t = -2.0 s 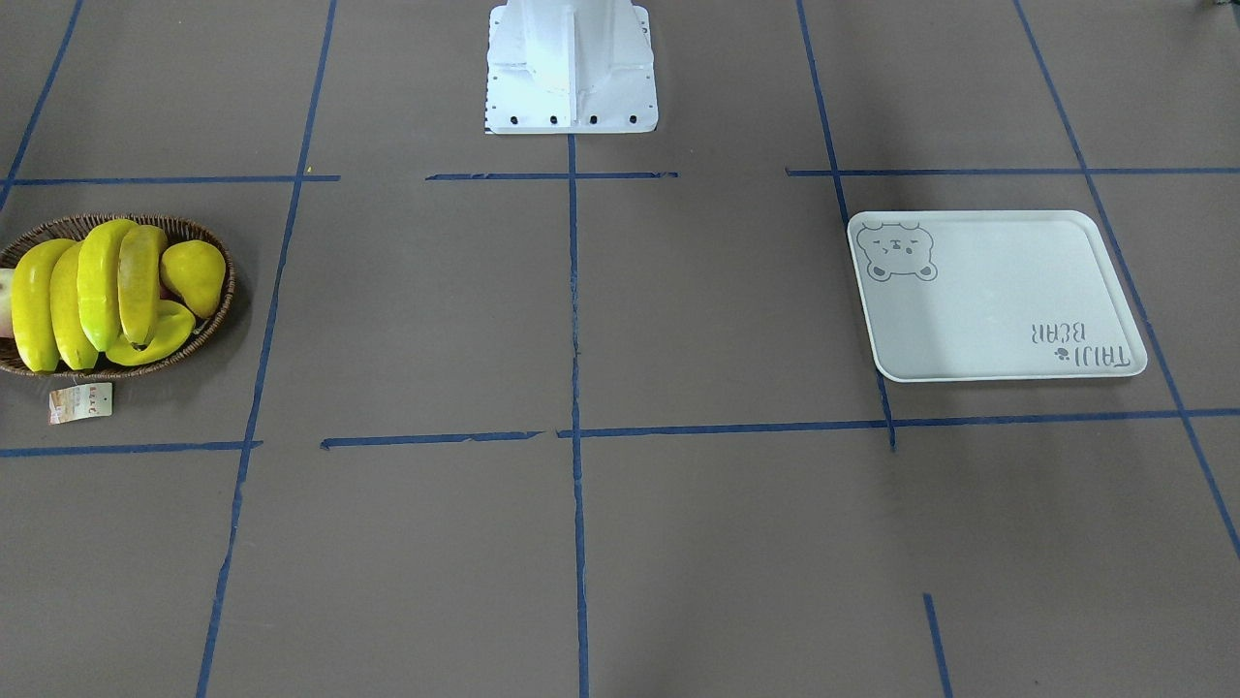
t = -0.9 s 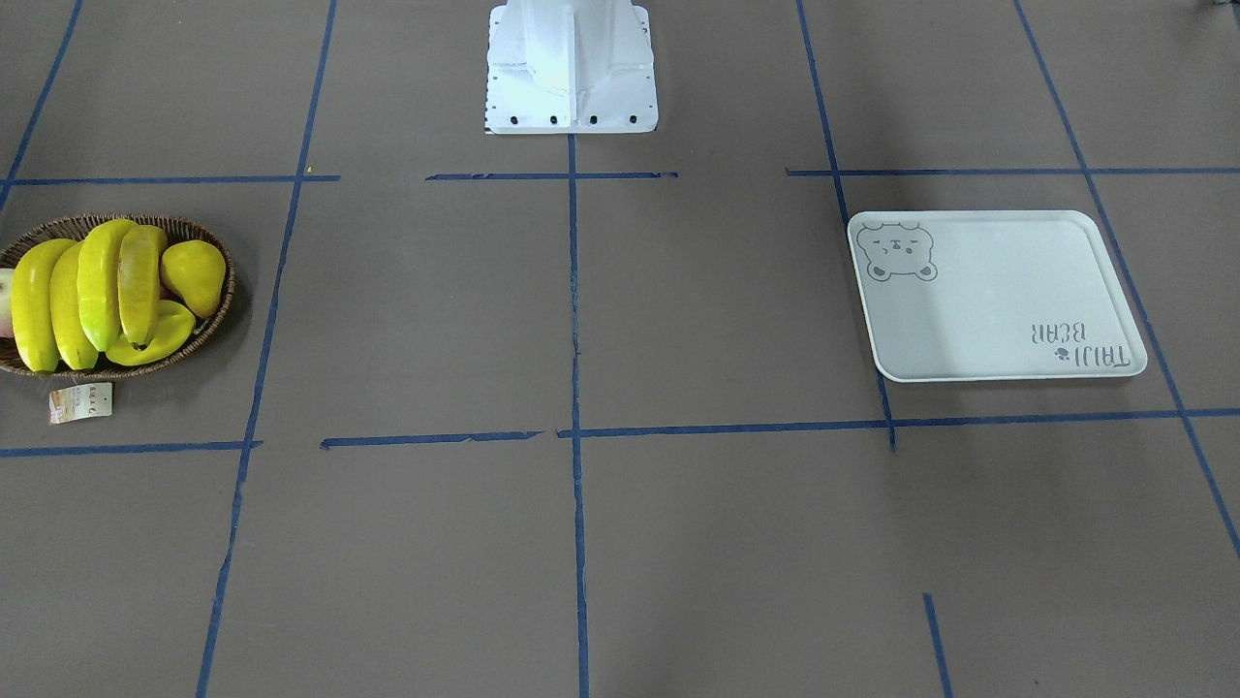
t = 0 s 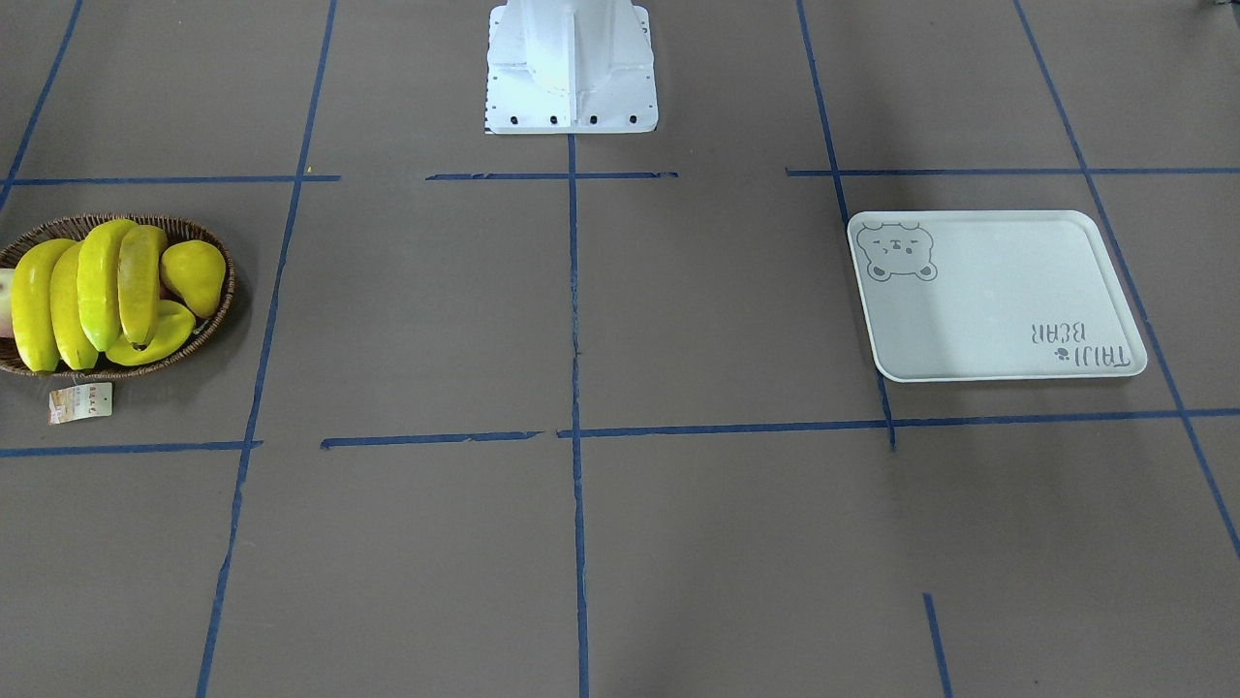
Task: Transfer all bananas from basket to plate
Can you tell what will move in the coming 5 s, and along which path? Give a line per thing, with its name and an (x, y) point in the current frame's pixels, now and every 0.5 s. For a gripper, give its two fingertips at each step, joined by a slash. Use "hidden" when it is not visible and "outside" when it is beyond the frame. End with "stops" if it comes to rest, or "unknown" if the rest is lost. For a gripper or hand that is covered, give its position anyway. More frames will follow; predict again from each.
robot's right gripper: outside outside outside (85, 264)/outside (154, 239)/(70, 247) (171, 247)/(101, 255) (164, 252)/(104, 260) (163, 255)/(113, 262) stops

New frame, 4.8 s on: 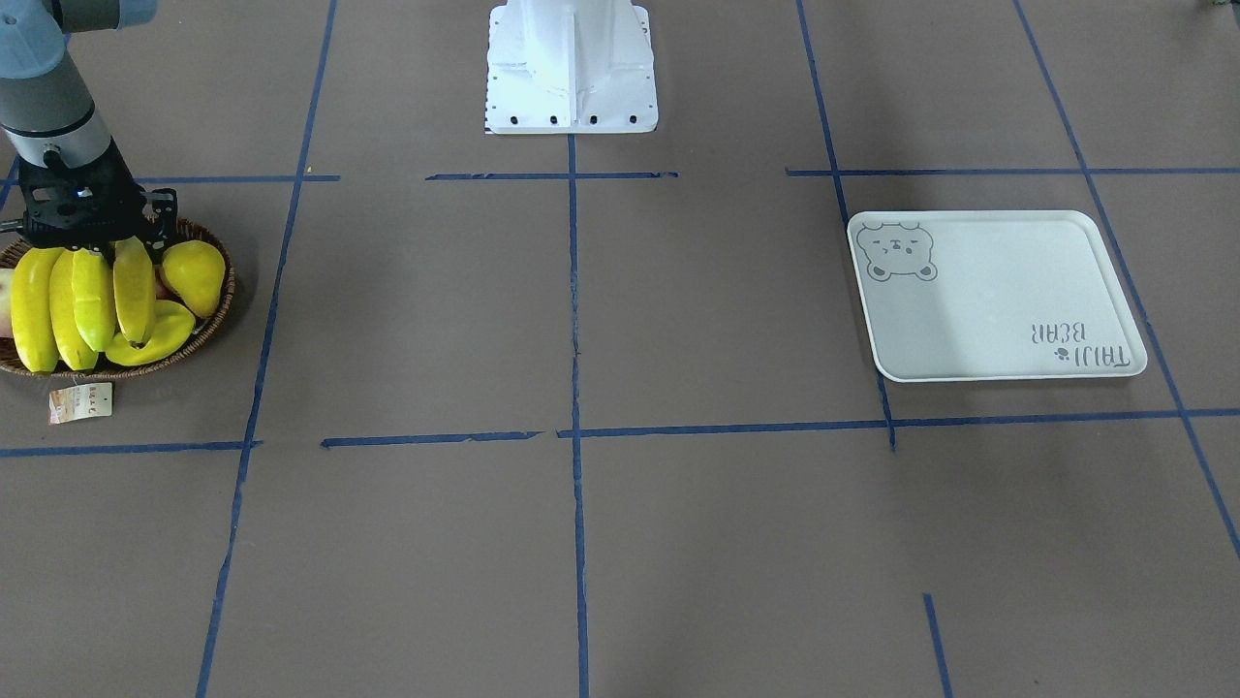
dark yellow banana: (134, 285) (125, 271) (107, 218) (224, 186) (386, 173) (519, 165) (542, 153) (563, 143) (569, 140) (575, 137) (576, 133)
robot's left gripper: outside outside outside outside (1206, 292)/(1151, 281) (992, 332)/(946, 322) (748, 273)/(716, 265) (630, 174)/(588, 150) (593, 147)/(549, 118) (585, 148)/(541, 120) (571, 144)/(543, 125)
robot's right gripper: (156, 259)/(118, 264) (150, 247)/(114, 253) (101, 183)/(62, 192) (225, 145)/(190, 159) (430, 146)/(400, 160) (539, 127)/(512, 143) (566, 113)/(539, 131) (579, 107)/(552, 126) (589, 103)/(563, 122) stops

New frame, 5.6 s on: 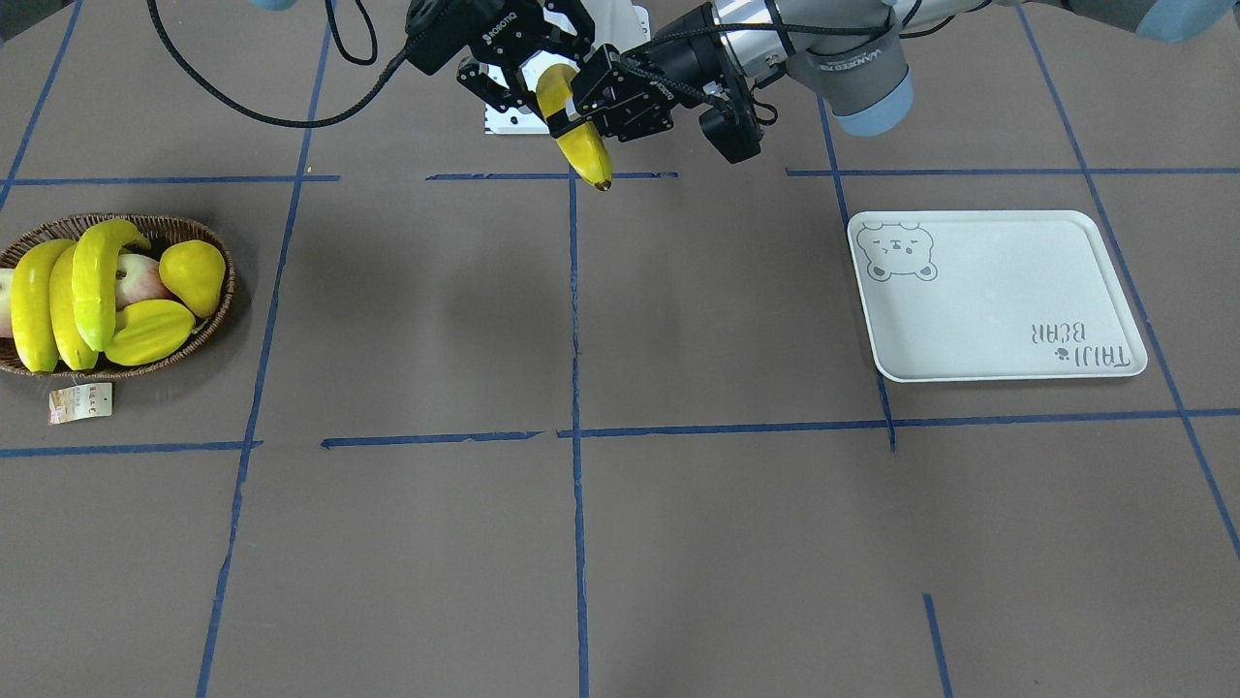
dark yellow banana: (573, 128) (638, 167) (702, 205) (811, 238) (977, 265) (1078, 281) (1090, 288) (1089, 296) stops
robot's left gripper: (568, 141)/(549, 127) (573, 150)/(557, 140) (647, 218)/(630, 214) (829, 256)/(810, 258) (1019, 290)/(999, 295) (1082, 300)/(1062, 306) (1094, 304)/(1074, 310) (1114, 299)/(1064, 313) (1102, 298)/(1044, 306) (1064, 276)/(1007, 279) (970, 266)/(915, 265)
robot's right gripper: (600, 87)/(555, 121) (603, 70)/(543, 118) (598, 56)/(538, 107) (580, 74)/(518, 123) (555, 101)/(492, 145) (505, 146)/(441, 180) (497, 157)/(433, 190) (486, 166)/(422, 196) (364, 204)/(296, 225) (213, 207)/(137, 224) (135, 218)/(61, 233)

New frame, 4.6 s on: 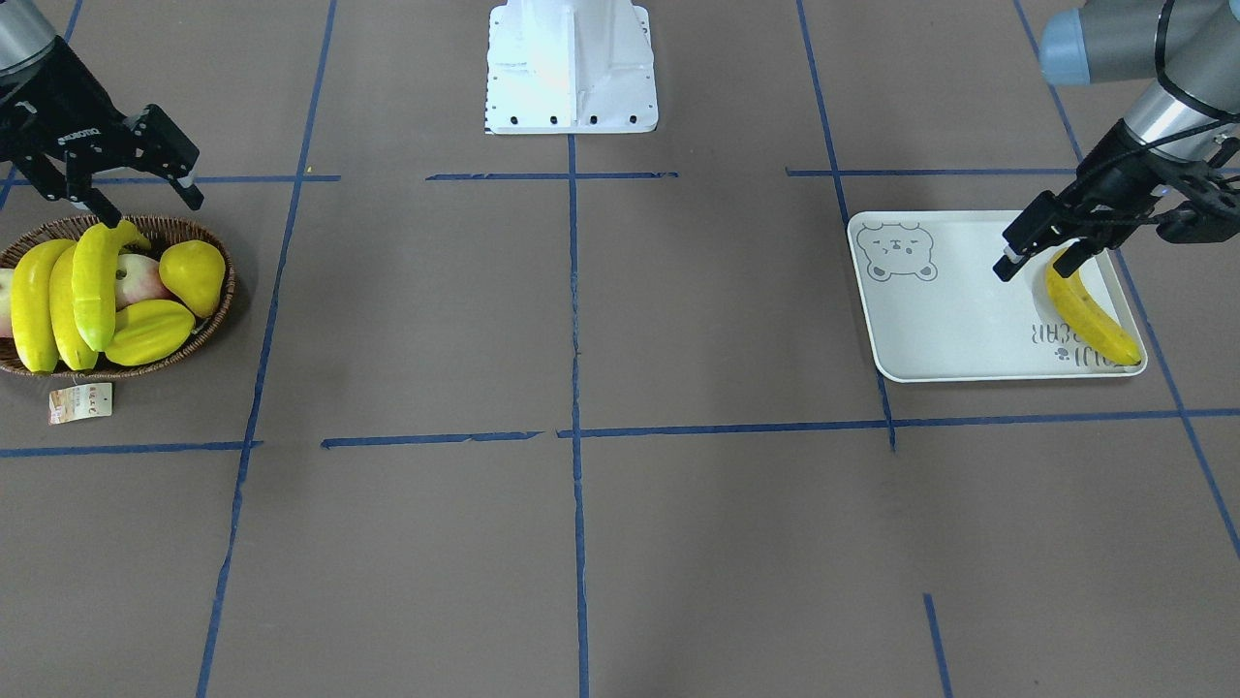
bright greenish-yellow banana: (97, 281) (97, 281) (97, 281) (97, 281) (97, 281) (98, 280) (99, 279) (84, 257) (175, 238) (343, 226) (508, 215)
robot's left gripper: (1056, 274)/(1000, 277) (964, 266)/(908, 264) (950, 265)/(895, 264) (950, 265)/(895, 264) (951, 266)/(896, 265) (951, 266)/(896, 264) (952, 265)/(897, 264) (951, 266)/(895, 265) (945, 266)/(890, 264) (878, 264)/(822, 260) (757, 225)/(703, 215)
robot's right gripper: (199, 207)/(123, 223) (131, 223)/(57, 237) (122, 234)/(51, 248) (126, 236)/(56, 249) (134, 235)/(68, 248) (131, 240)/(74, 251) (121, 242)/(93, 248) (111, 228)/(85, 234) (107, 178)/(85, 191) (311, 186)/(289, 203) (516, 167)/(493, 184)

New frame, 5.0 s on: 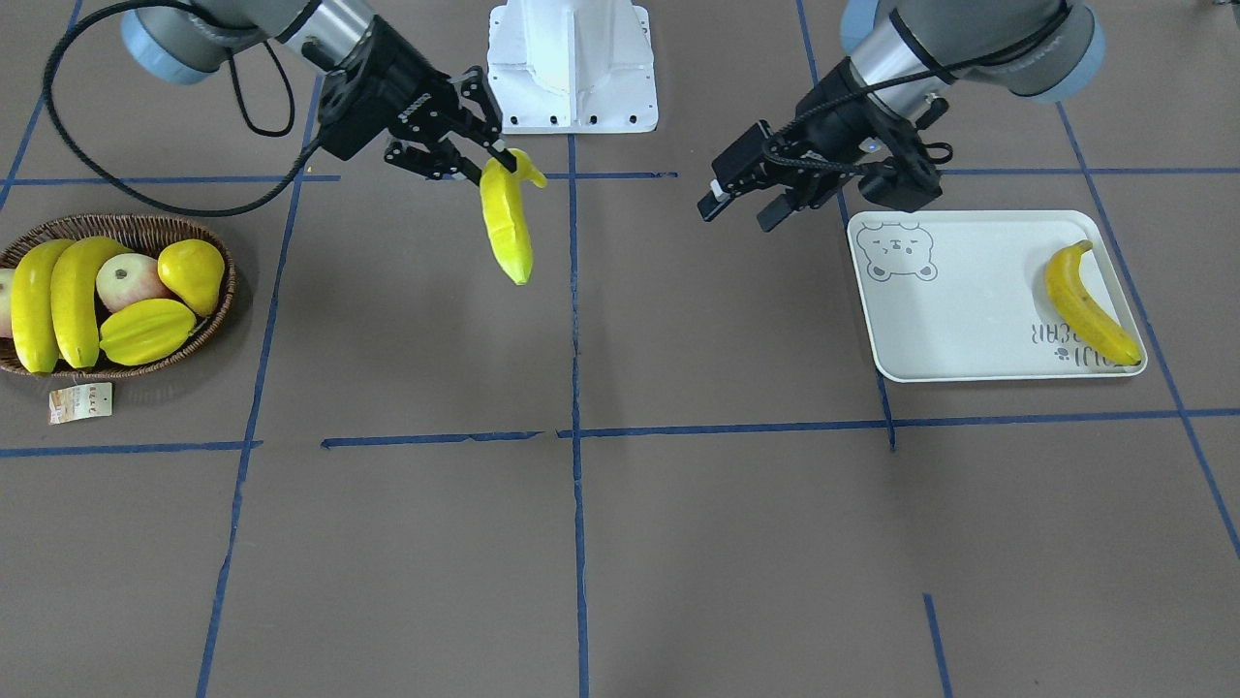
bright greenish-yellow banana: (508, 215) (536, 202) (565, 188) (593, 174) (601, 170) (638, 193) (721, 226) (883, 255) (1042, 283) (1042, 290) (1042, 297)
robot's left gripper: (761, 227)/(707, 217) (638, 187)/(581, 170) (619, 185)/(562, 168) (612, 191)/(564, 177) (594, 184)/(571, 177) (604, 192)/(581, 186) (721, 258)/(698, 260) (904, 289)/(882, 296) (1046, 303)/(1022, 312) (1074, 310)/(1051, 319) (1072, 309)/(1049, 319)
robot's right gripper: (512, 168)/(489, 185) (588, 135)/(564, 153) (597, 124)/(573, 142) (596, 119)/(572, 138) (600, 116)/(571, 138) (606, 91)/(545, 139) (571, 99)/(507, 141) (527, 137)/(457, 168) (478, 156)/(407, 180) (428, 155)/(357, 179) (425, 156)/(353, 180)

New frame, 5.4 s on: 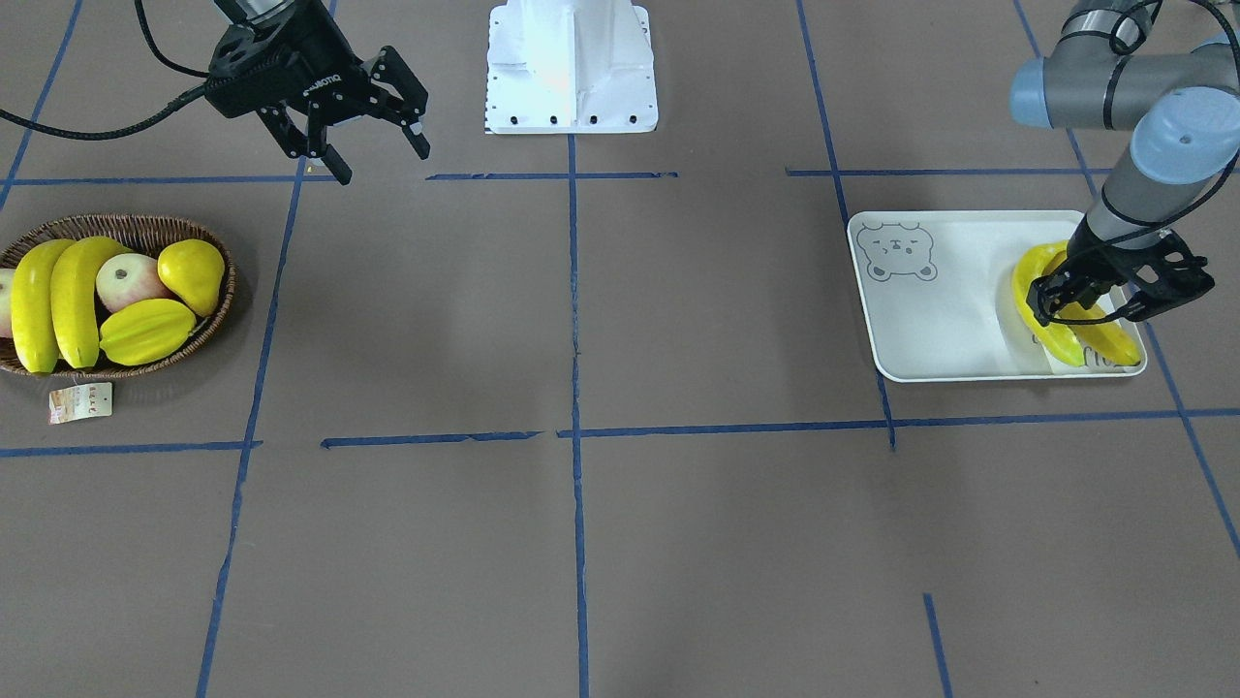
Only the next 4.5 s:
robot's left gripper: (1076, 307)/(1043, 319) (1082, 300)/(1020, 320) (990, 284)/(929, 292) (830, 258)/(770, 262) (789, 249)/(729, 253) (774, 243)/(714, 246) stops
robot's right gripper: (424, 156)/(352, 180) (398, 165)/(326, 187) (267, 194)/(188, 212) (93, 200)/(5, 221) (0, 228)/outside (29, 229)/outside (46, 233)/outside (56, 244)/(11, 256) (59, 251)/(17, 262) (60, 262)/(17, 272)

